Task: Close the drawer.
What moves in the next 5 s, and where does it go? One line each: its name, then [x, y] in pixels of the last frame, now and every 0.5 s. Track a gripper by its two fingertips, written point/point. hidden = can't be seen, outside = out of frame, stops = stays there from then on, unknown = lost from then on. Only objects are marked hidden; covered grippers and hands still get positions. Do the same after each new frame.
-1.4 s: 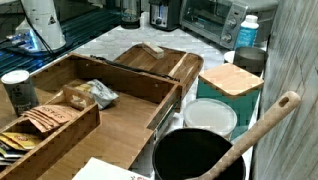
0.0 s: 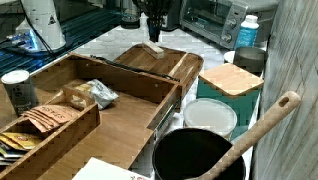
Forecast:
wooden drawer with black handle: [108, 96] [108, 96] [108, 96] [108, 96] [108, 96] [101, 102] [94, 109] [81, 122] [65, 139] [64, 140] [63, 141]
silver and yellow snack bag: [96, 93] [96, 93] [96, 93] [96, 93] [96, 93] [89, 99] [81, 105] hidden hidden hidden hidden
black robot gripper: [152, 42]/[157, 42] [153, 50]/[157, 51] [154, 58]/[158, 59] [153, 65]/[157, 66] [151, 72]/[155, 73] [139, 77]/[143, 78] [127, 82]/[131, 83] [114, 94]/[119, 96] [101, 111]/[106, 113] stops

